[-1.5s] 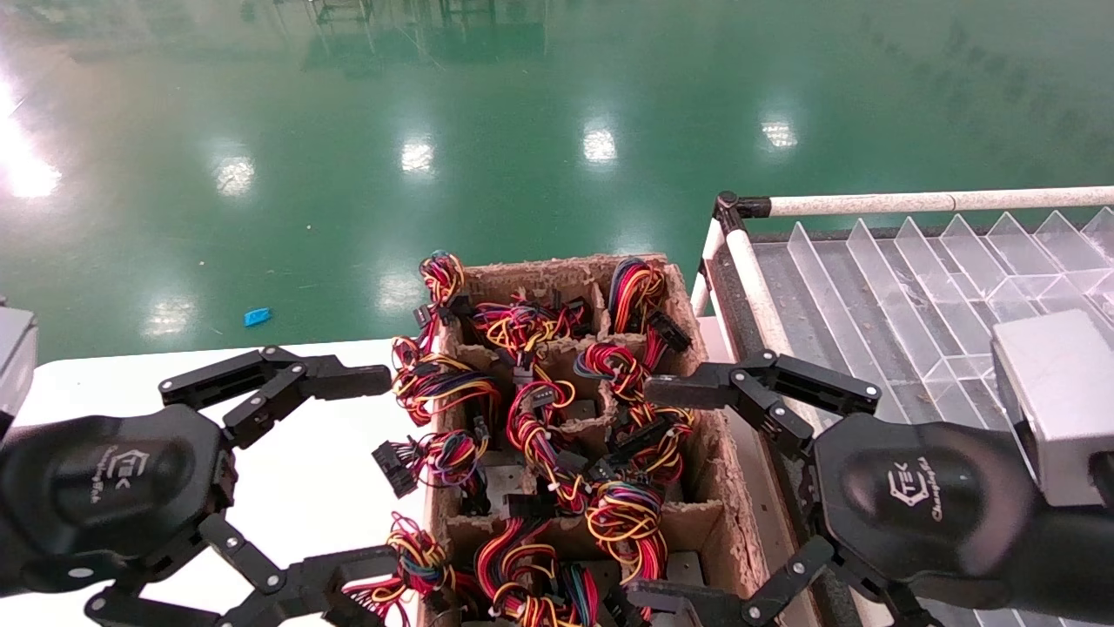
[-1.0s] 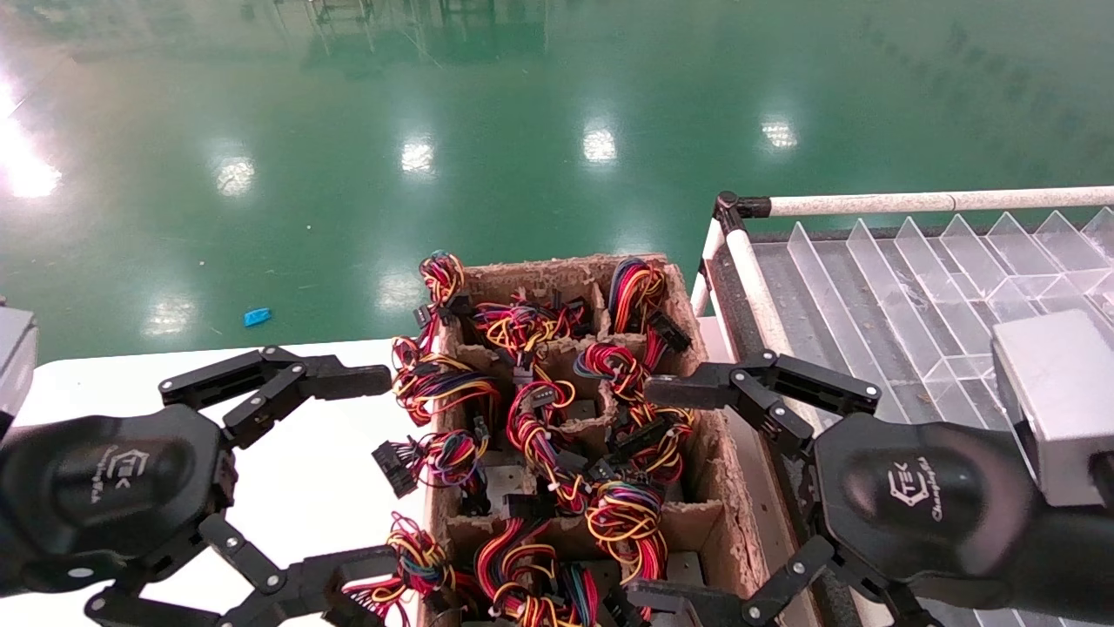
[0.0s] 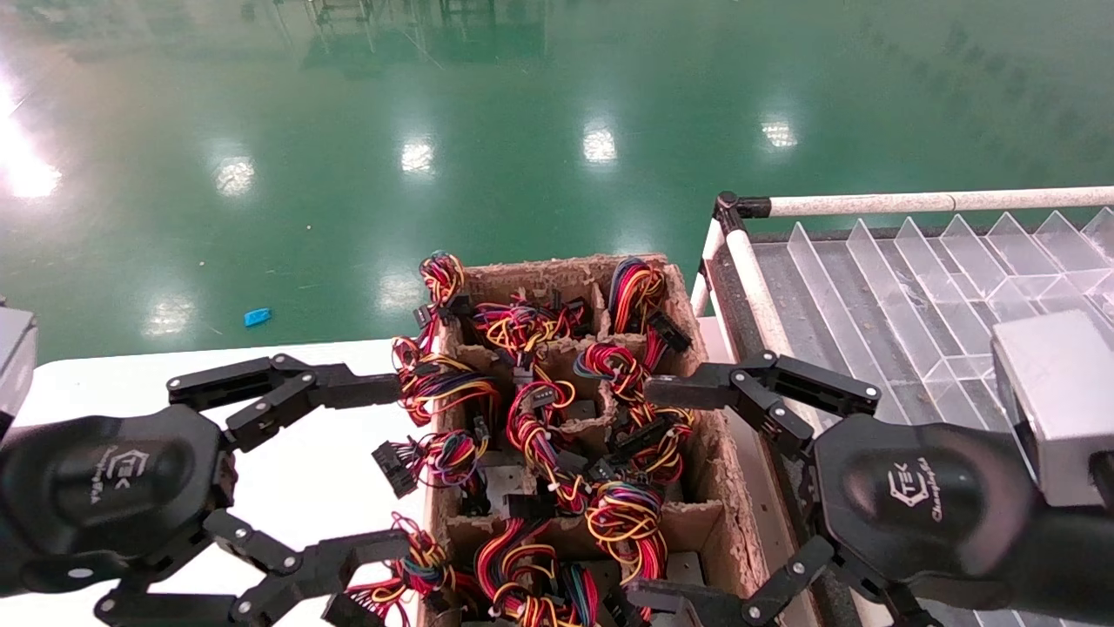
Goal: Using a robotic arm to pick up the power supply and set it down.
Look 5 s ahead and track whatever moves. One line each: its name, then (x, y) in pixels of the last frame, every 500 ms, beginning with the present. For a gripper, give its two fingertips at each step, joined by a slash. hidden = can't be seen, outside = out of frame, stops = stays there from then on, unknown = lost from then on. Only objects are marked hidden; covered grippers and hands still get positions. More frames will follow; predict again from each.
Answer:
gray power supply with colorful cables: (658, 578) (658, 578) (658, 578) (658, 578) (658, 577) (658, 578) (658, 580) (663, 553) (673, 511) (688, 444) (716, 333)
robot's left gripper: (400, 548)/(397, 392) (416, 513)/(413, 414) (424, 475)/(423, 445) (425, 464)/(424, 455) stops
robot's right gripper: (668, 552)/(677, 401) (655, 498)/(676, 376) (654, 546)/(669, 436) (641, 555)/(654, 455) (632, 530)/(643, 459) (630, 523)/(634, 491) (635, 512)/(636, 498) (640, 463)/(641, 450) (651, 375)/(652, 361) (678, 259)/(678, 244) (727, 103)/(729, 85)

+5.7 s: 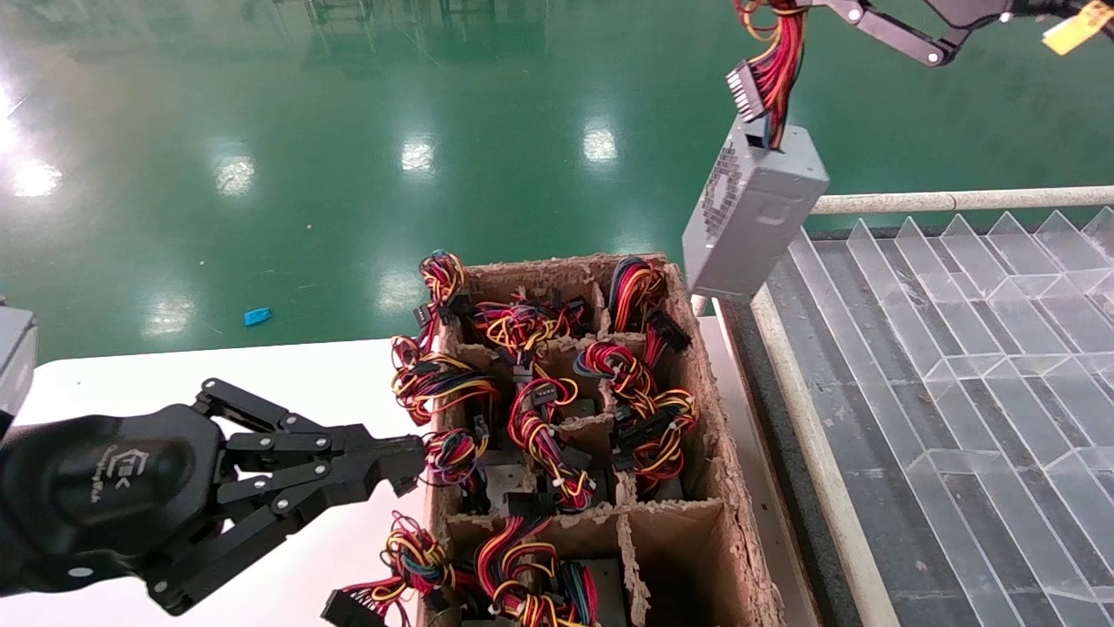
gray power supply with colorful cables: (755, 178) (782, 169) (809, 160) (818, 175) (811, 185) (797, 193) (783, 202) (788, 215) (786, 223) (775, 224) (771, 226)
robot's right gripper: outside outside (857, 19)/(859, 7) (864, 44)/(865, 33) (844, 67)/(845, 57) (804, 74)/(805, 65) (783, 101)/(783, 92) (779, 127)/(779, 118) (782, 122)/(783, 111) (784, 117)/(787, 85) (790, 81)/(807, 9)

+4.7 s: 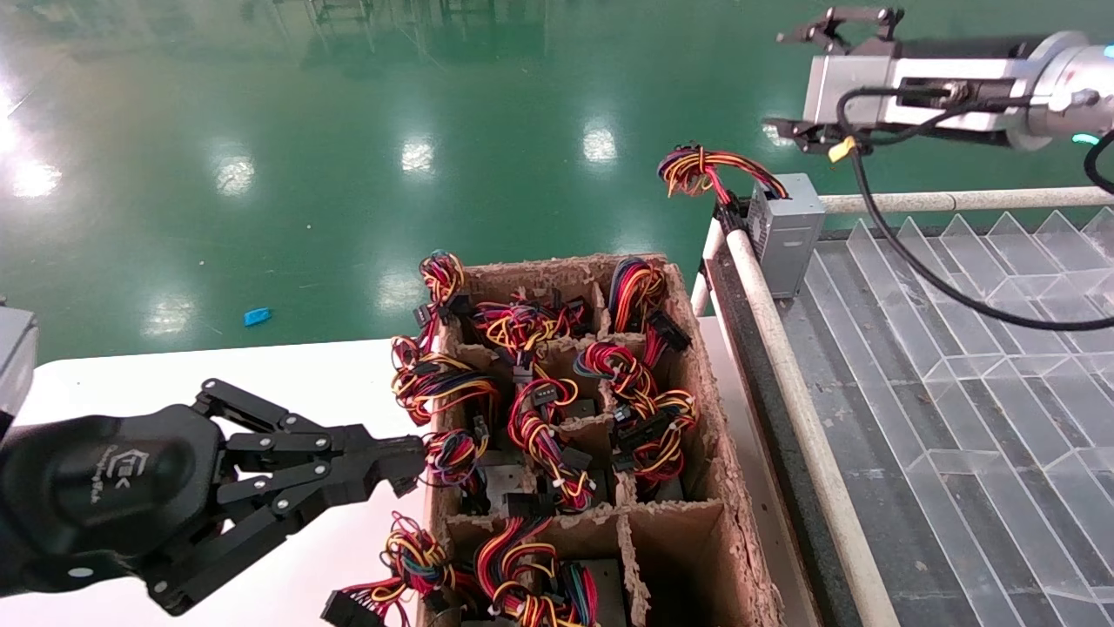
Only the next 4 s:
robot's left gripper: (425, 464)/(424, 456) (425, 464)/(424, 456) (425, 466)/(424, 453) (423, 488)/(421, 434) (409, 531)/(406, 402) (395, 555)/(393, 387) stops
robot's right gripper: (785, 105)/(792, 58) (790, 78)/outside (768, 117)/(813, 25) (734, 188)/(781, 98) (691, 330)/(725, 227) (665, 575)/(671, 417) (665, 595)/(669, 431) (665, 574)/(672, 417) (665, 569)/(672, 413)

